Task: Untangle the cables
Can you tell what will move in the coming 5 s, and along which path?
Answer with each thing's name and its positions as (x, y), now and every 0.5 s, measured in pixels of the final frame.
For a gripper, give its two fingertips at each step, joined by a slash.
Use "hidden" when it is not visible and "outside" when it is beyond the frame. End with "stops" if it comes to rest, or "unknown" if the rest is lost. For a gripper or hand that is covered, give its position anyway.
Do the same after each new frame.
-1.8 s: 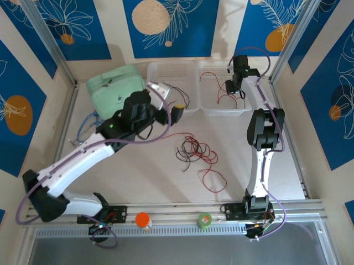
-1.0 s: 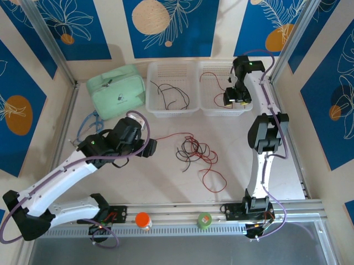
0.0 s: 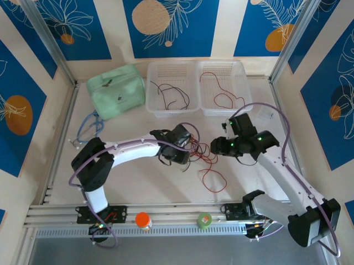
red cable: (207, 167) (207, 167) (207, 167) (207, 167) (206, 167) (200, 165) (198, 165) (200, 167) (200, 167) (200, 167) (199, 158)
robot's left gripper: (176, 157)/(184, 159) (188, 162)/(196, 165) (173, 149)/(183, 152) (166, 151)/(176, 154) (163, 152)/(173, 155) (160, 148)/(170, 152) (153, 147)/(164, 150) (150, 147)/(161, 150) (150, 147)/(161, 150) (149, 147)/(161, 150) (152, 147)/(163, 150)
robot's right gripper: (213, 148)/(223, 149) (216, 170)/(225, 172) (223, 184)/(232, 187) (224, 181)/(230, 184) (226, 183)/(226, 183) (206, 181)/(209, 182) (189, 166)/(196, 164) (190, 167)/(195, 162) (191, 171)/(196, 165) (193, 168)/(195, 165) (195, 134)/(196, 134)

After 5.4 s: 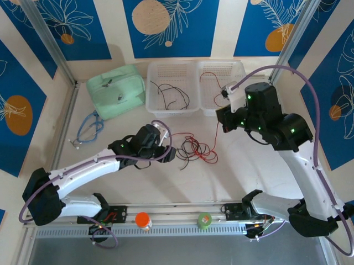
red cable: (209, 139) (210, 120) (210, 118) (210, 117) (209, 116) (209, 116) (210, 114) (217, 108) (223, 98) (236, 88) (258, 77)
robot's left gripper: (163, 147)/(174, 152) (173, 143)/(184, 154) (178, 140)/(189, 153) (174, 136)/(186, 152) (172, 140)/(182, 159) (188, 133)/(193, 150) (191, 131)/(191, 132) (176, 137)/(176, 137) (172, 139)/(172, 139) (172, 137)/(173, 137) (160, 124)/(176, 136)
robot's right gripper: (219, 111)/(219, 111) (223, 89)/(223, 89) (221, 80)/(221, 80) (220, 81)/(220, 81) (219, 80)/(219, 80) (216, 82)/(216, 82) (218, 83)/(218, 83) (248, 63)/(248, 63) (272, 41)/(272, 41) (281, 40)/(281, 40) (282, 21)/(282, 21)

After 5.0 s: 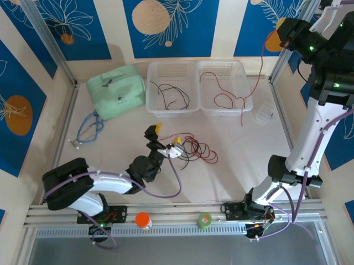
red cable: (258, 77) (250, 67) (240, 64) (230, 77) (221, 90) (225, 92) stops
robot's left gripper: (161, 124)/(176, 136) (142, 127)/(162, 140) (137, 139)/(156, 150) (146, 138)/(164, 151) (148, 130)/(166, 137) (168, 142)/(182, 147) (175, 155)/(182, 156) (179, 164)/(185, 167) (178, 167)/(184, 171) (181, 168)/(181, 168) (189, 151)/(189, 151)
robot's right gripper: (282, 21)/(282, 21) (292, 1)/(292, 1) outside (231, 44)/(231, 44) (223, 69)/(231, 71) (224, 73)/(234, 75) (220, 94)/(230, 94) (222, 103)/(232, 103) (226, 106)/(236, 106) (226, 108)/(236, 109) (226, 124)/(236, 125)

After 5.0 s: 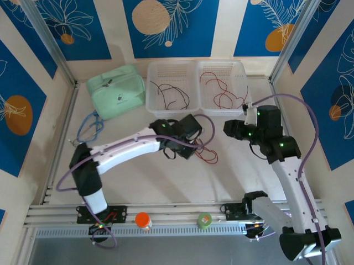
black cable: (189, 148) (189, 143) (189, 139) (190, 131) (189, 123) (189, 112) (186, 109) (184, 109) (184, 110) (182, 109) (180, 108)
black cable: (191, 150) (189, 149) (186, 149) (186, 149) (186, 148) (188, 142) (185, 138) (184, 142) (184, 150) (182, 148) (180, 145)
red cable: (195, 147) (194, 148) (193, 149) (193, 150) (194, 150) (194, 147) (191, 144) (189, 144) (187, 148) (185, 146) (184, 144)
robot's left gripper: (189, 151)/(189, 151) (191, 131)/(191, 131) (193, 125)/(193, 125) (194, 114)/(194, 114) (192, 104)/(192, 104) (190, 89)/(190, 89) (190, 88)/(190, 88) (186, 88)/(186, 88) (186, 84)/(186, 84) stops
robot's right gripper: (226, 125)/(236, 126) (212, 143)/(221, 140) (207, 140)/(216, 140) (197, 138)/(205, 138) (192, 137)/(199, 136) (189, 138)/(197, 136) (188, 127)/(194, 125) (189, 125)/(197, 123) (185, 147)/(193, 143) (186, 145)/(194, 141) (177, 140)/(183, 138)

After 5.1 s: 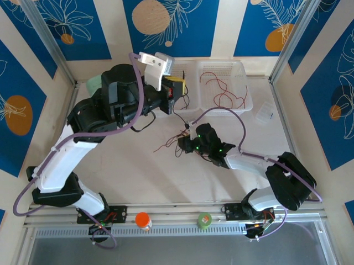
black cable: (179, 108) (151, 88) (121, 70) (167, 76) (166, 86) (173, 98) (176, 99) stops
black cable: (180, 145) (191, 141) (202, 144) (200, 148) (200, 148) (200, 148) (200, 148) (200, 148) (200, 148) (199, 147) (188, 149)
red cable: (184, 144) (195, 144) (201, 145) (201, 147) (201, 147) (201, 147) (201, 147) (201, 147) (201, 147) (200, 148) (186, 152)
robot's left gripper: (183, 81)/(183, 81) (135, 63)/(135, 63) (130, 55)/(130, 55) (163, 48)/(163, 48) (183, 62)/(183, 62) (184, 93)/(185, 93) (174, 93)/(186, 94) (159, 93)/(174, 98) (148, 109)/(164, 114) (148, 110)/(164, 115) (145, 113)/(161, 119)
robot's right gripper: (180, 139)/(182, 138) (199, 140)/(199, 140) (207, 145)/(211, 146) (213, 149)/(223, 152) (216, 156)/(227, 159) (214, 158)/(225, 162) (210, 150)/(220, 154) (212, 148)/(221, 147) (212, 150)/(217, 149) (208, 151)/(213, 150) (188, 157)/(194, 155)

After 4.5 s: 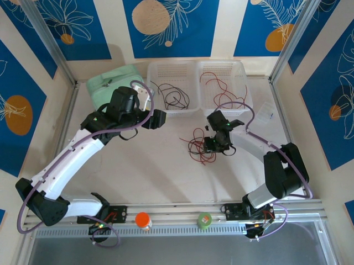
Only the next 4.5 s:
black cable: (199, 147) (188, 149) (186, 150) (185, 151) (185, 150) (185, 150) (173, 137) (192, 125) (186, 129) (192, 132)
red cable: (200, 148) (186, 152) (186, 153) (186, 154) (186, 154) (186, 153) (177, 146) (192, 136) (184, 140) (188, 142)
robot's left gripper: (148, 110)/(164, 115) (145, 114)/(161, 119) (137, 116)/(154, 120) (133, 117)/(149, 121) (132, 119)/(148, 123) (131, 120)/(148, 124) (137, 128)/(150, 133) (165, 143)/(174, 159) (163, 115)/(175, 133) (181, 112)/(190, 131)
robot's right gripper: (208, 151)/(213, 150) (188, 157)/(194, 155) (178, 159)/(185, 156) (172, 163)/(180, 162) (174, 162)/(181, 161) (178, 158)/(178, 158) (179, 132)/(179, 132) (190, 116)/(190, 116) (192, 118)/(192, 118) (192, 122)/(193, 122)

